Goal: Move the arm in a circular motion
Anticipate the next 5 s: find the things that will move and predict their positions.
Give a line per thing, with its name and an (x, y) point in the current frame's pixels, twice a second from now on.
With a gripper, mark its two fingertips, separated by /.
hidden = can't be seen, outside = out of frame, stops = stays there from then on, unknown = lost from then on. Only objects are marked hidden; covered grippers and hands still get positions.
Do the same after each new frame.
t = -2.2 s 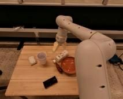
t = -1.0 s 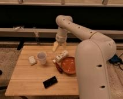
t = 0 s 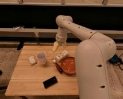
robot's right gripper: (54, 53)/(63, 49) (53, 52)/(62, 48) (49, 51)/(57, 45) (42, 50)/(50, 43) (37, 52)/(44, 43) (26, 60)/(32, 49) (18, 75)/(24, 59) (24, 83)/(32, 66) (46, 77)/(55, 64) (61, 68)/(71, 59) (67, 60)/(77, 54)

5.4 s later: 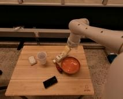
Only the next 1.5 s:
robot's right gripper: (64, 56)/(74, 49) (55, 51)/(64, 45) (43, 50)/(51, 42) (35, 55)/(40, 45)

